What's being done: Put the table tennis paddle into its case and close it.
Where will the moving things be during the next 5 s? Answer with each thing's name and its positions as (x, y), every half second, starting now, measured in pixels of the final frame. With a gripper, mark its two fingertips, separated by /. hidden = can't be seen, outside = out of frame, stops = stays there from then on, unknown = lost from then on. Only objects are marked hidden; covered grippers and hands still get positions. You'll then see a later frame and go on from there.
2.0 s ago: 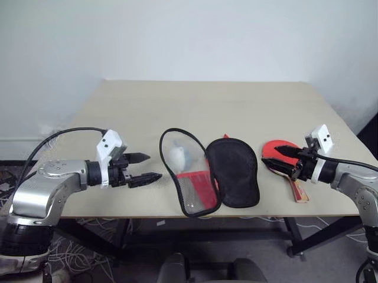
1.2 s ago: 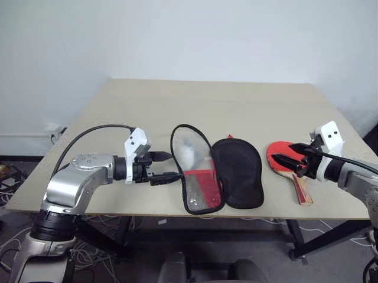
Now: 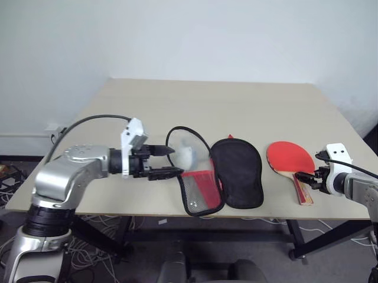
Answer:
red table tennis paddle: (291, 165) (290, 164) (289, 162) (294, 148) (255, 146) (241, 163) (238, 163) (237, 164) stops
left gripper: (175, 151)/(184, 171) (194, 155)/(202, 175) (199, 156)/(206, 175) (191, 154)/(199, 172) (189, 150)/(198, 168) (191, 147)/(200, 166) (190, 148)/(199, 166) (189, 149)/(198, 167) (186, 150)/(195, 168) (163, 154)/(171, 165) (169, 171)/(174, 176)
right gripper: (295, 175)/(313, 172) (287, 182)/(305, 179) (290, 179)/(302, 177) (293, 163)/(304, 161) (255, 164)/(266, 163) (243, 181)/(253, 179) (239, 181)/(250, 179) (235, 180)/(249, 178) (229, 175)/(250, 174) (249, 135)/(270, 138) (254, 115)/(275, 118)

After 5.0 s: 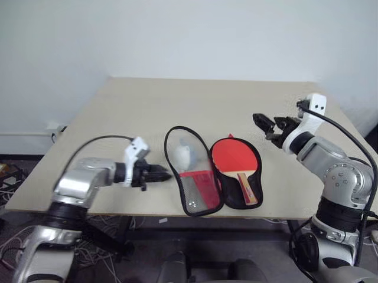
red table tennis paddle: (236, 165) (236, 165) (236, 165) (236, 165) (240, 165) (246, 166) (247, 166) (247, 166) (248, 171) (250, 183) (255, 194)
red and black paddle case: (214, 172) (223, 172) (232, 172) (238, 172) (242, 172) (248, 172) (248, 172) (249, 172) (249, 178) (252, 192) (257, 204)
blue and white plush zipper charm: (184, 156) (184, 155) (184, 155) (185, 155) (190, 155) (196, 156) (194, 156) (193, 157) (195, 159) (200, 163) (207, 168)
left gripper: (168, 170)/(172, 176) (188, 173)/(193, 178) (209, 176)/(214, 180) (224, 175)/(229, 176) (233, 173)/(238, 174) (244, 173)/(249, 173) (237, 175)/(241, 175) (232, 177)/(235, 176) (232, 183)/(235, 183) (232, 196)/(235, 197) (236, 207)/(239, 208)
right gripper: (253, 115)/(275, 118) (259, 110)/(280, 116) (265, 106)/(286, 114) (268, 108)/(289, 116) (270, 127)/(291, 128) (270, 142)/(292, 139) (274, 143)/(297, 141) (278, 143)/(301, 142) (277, 142)/(301, 142) (275, 141)/(299, 141) (274, 141)/(298, 140)

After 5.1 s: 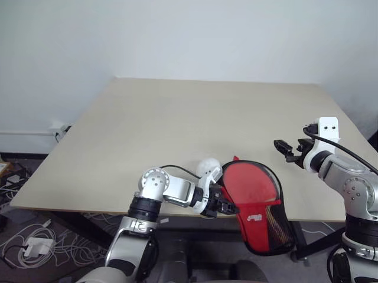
blue and white plush zipper charm: (209, 169) (207, 168) (206, 167) (208, 165) (212, 162) (215, 155) (218, 145) (226, 136) (247, 134) (248, 143) (249, 151)
left gripper: (236, 209)/(239, 210) (224, 191)/(229, 194) (198, 159)/(207, 166) (205, 158)/(215, 172) (211, 161)/(217, 173) (212, 155)/(217, 161) (215, 145)/(220, 151) (224, 138)/(229, 143) (243, 137)/(248, 142) (245, 143)/(251, 151) (247, 148)/(253, 161)
right gripper: (274, 141)/(298, 140) (266, 147)/(287, 145) (242, 167)/(252, 163) (238, 173)/(248, 170) (239, 175)/(248, 172) (238, 177)/(247, 174) (237, 179)/(247, 175) (238, 179)/(247, 175) (240, 181)/(249, 177) (236, 183)/(246, 179) (232, 185)/(243, 182)

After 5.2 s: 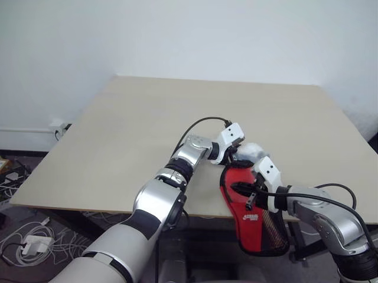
red table tennis paddle: (253, 198) (253, 197) (254, 197) (254, 196) (254, 196) (254, 196) (254, 196) (254, 196) (257, 197) (259, 199) (260, 201)
red and black paddle case: (254, 207) (255, 206) (255, 206) (255, 205) (255, 205) (255, 205) (255, 205) (256, 205) (258, 206) (260, 207) (261, 210)
blue and white plush zipper charm: (250, 154) (249, 160) (247, 164) (246, 166) (245, 165) (245, 162) (251, 157) (268, 158) (293, 180) (310, 211) (312, 238)
left gripper: (248, 150)/(254, 165) (248, 158)/(253, 176) (247, 168)/(252, 189) (244, 176)/(249, 200) (245, 178)/(249, 202) (246, 179)/(250, 203) (246, 178)/(251, 202) (247, 178)/(252, 202) (248, 179)/(254, 203) (249, 182)/(256, 204) (250, 185)/(258, 206)
right gripper: (230, 186)/(242, 183) (236, 174)/(248, 170) (242, 160)/(254, 156) (245, 149)/(258, 144) (241, 157)/(252, 151) (240, 160)/(248, 155) (247, 155)/(254, 153) (265, 155)/(271, 154) (289, 178)/(295, 175) (306, 212)/(313, 204) (309, 241)/(316, 229)

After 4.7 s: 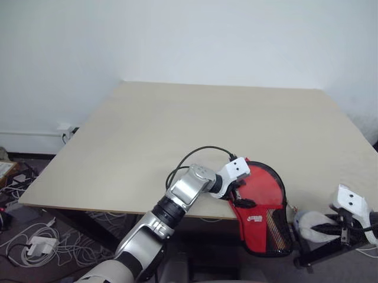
blue and white plush zipper charm: (315, 226) (311, 246) (313, 239) (308, 230) (311, 231) (321, 235) (297, 238) (298, 239) (296, 238) (296, 237) (298, 239)
left gripper: (249, 183)/(256, 205) (250, 186)/(260, 207) (253, 179)/(264, 200) (259, 173)/(267, 195) (261, 183)/(266, 204) stops
right gripper: (311, 228)/(318, 218) (308, 250)/(315, 236) (310, 241)/(317, 228) (303, 232)/(311, 221) (306, 232)/(313, 221) (318, 237)/(323, 224) (317, 261)/(312, 229) (307, 265)/(309, 239) (295, 253)/(304, 234) (292, 242)/(299, 231) (295, 241)/(299, 232)

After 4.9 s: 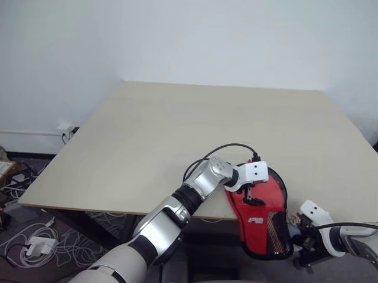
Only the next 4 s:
blue and white plush zipper charm: (297, 238) (306, 244) (308, 262) (313, 273) (313, 278) (312, 278) hidden (284, 271) (305, 269)
left gripper: (260, 183)/(266, 204) (262, 186)/(267, 207) (262, 187)/(268, 209) (264, 188)/(269, 210) (264, 188)/(269, 210) (262, 187)/(267, 208) (260, 185)/(266, 206) (247, 170)/(250, 192) (218, 153)/(222, 175)
right gripper: (291, 239)/(297, 231) (310, 248)/(308, 236) (318, 264)/(311, 253) (325, 279)/(316, 266) (324, 282)/(316, 276) (321, 282)/(311, 272) (319, 281)/(300, 261) (301, 255)/(295, 226) (299, 229)/(292, 200)

